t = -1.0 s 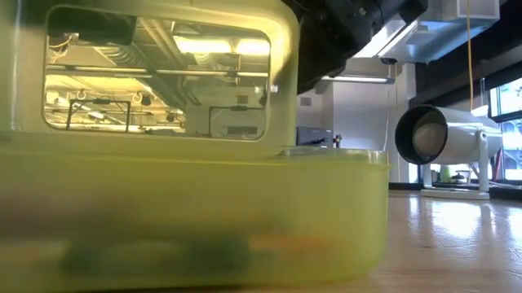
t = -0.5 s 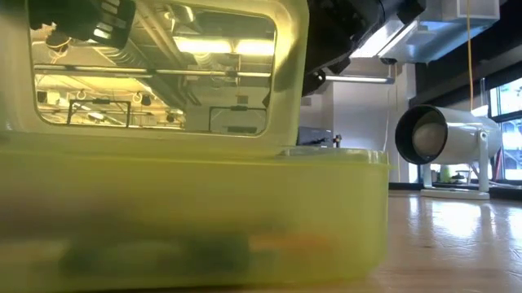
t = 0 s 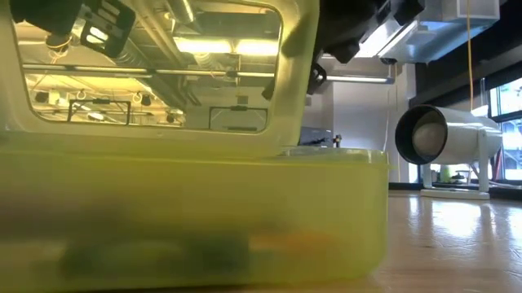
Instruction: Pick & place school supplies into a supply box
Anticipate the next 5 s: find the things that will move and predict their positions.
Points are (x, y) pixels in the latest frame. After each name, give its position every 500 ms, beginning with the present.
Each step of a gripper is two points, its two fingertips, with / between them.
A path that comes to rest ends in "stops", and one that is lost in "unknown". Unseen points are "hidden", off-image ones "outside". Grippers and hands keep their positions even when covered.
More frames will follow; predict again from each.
translucent yellow-green supply box: (159, 162) (159, 161) (158, 172) (153, 187) (153, 184) stops
robot's left gripper: outside (45, 16)/(44, 15) outside (39, 162)/(38, 162) (102, 156)/(101, 156) (95, 138)/(94, 138) (106, 67)/(105, 67) outside (141, 31)/(140, 30) (137, 57)/(137, 56) (136, 54)/(136, 53)
robot's right gripper: (282, 55)/(266, 98) (311, 5)/(270, 70) outside/(256, 53) (258, 6)/(245, 84) (253, 44)/(248, 96) (253, 44)/(249, 96) outside/(255, 47) outside/(345, 11) outside/(383, 34) (445, 1)/(398, 57) (442, 24)/(404, 68)

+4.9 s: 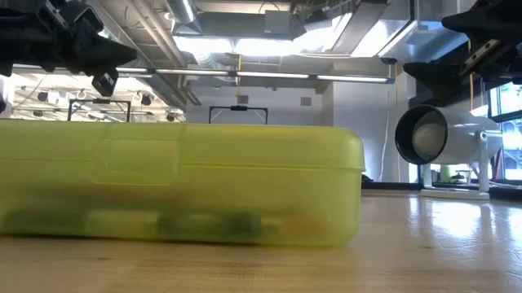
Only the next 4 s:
robot's left gripper: (138, 57)/(137, 57) (144, 71)/(144, 71) (146, 78)/(146, 78) stops
robot's right gripper: (441, 24)/(402, 69) (456, 18)/(415, 60) (443, 38)/(412, 75) (420, 56)/(408, 84) stops

